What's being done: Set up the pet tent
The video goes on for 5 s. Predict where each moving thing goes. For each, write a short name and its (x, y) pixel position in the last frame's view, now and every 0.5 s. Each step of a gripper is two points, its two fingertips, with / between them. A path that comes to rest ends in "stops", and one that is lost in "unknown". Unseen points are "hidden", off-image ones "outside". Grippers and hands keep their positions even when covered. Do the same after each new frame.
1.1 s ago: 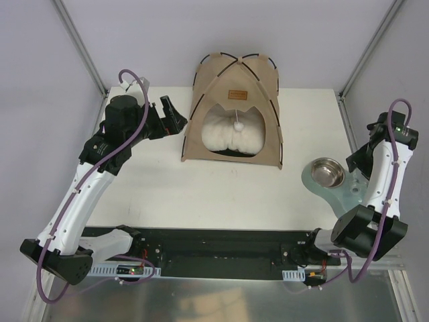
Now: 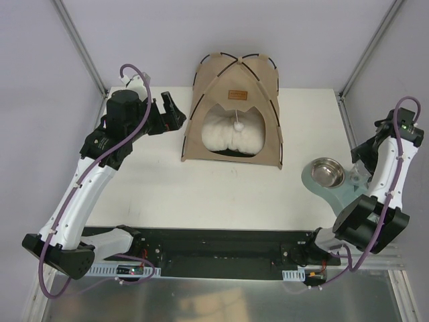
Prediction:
green pet feeder with steel bowl: (335, 191) (338, 185) (339, 183) stops
clear plastic water bottle: (361, 172) (367, 162) (368, 160) (369, 156) stops
robot's left gripper: (161, 119)/(185, 116) (160, 118)/(184, 115) (158, 119)/(183, 115) (158, 118)/(182, 114) (158, 118)/(182, 114) (157, 118)/(182, 114) (154, 120)/(179, 116) (154, 120)/(178, 116) (155, 121)/(180, 116) (154, 121)/(179, 117) (137, 144)/(163, 140)
robot's right gripper: (356, 164)/(369, 180) (360, 157)/(372, 174) (358, 156)/(372, 171) (360, 151)/(375, 167) (356, 148)/(374, 166) (369, 136)/(389, 155) (381, 127)/(395, 140) (375, 127)/(386, 136) (372, 134)/(381, 144) (373, 117)/(393, 136) (349, 123)/(368, 146)

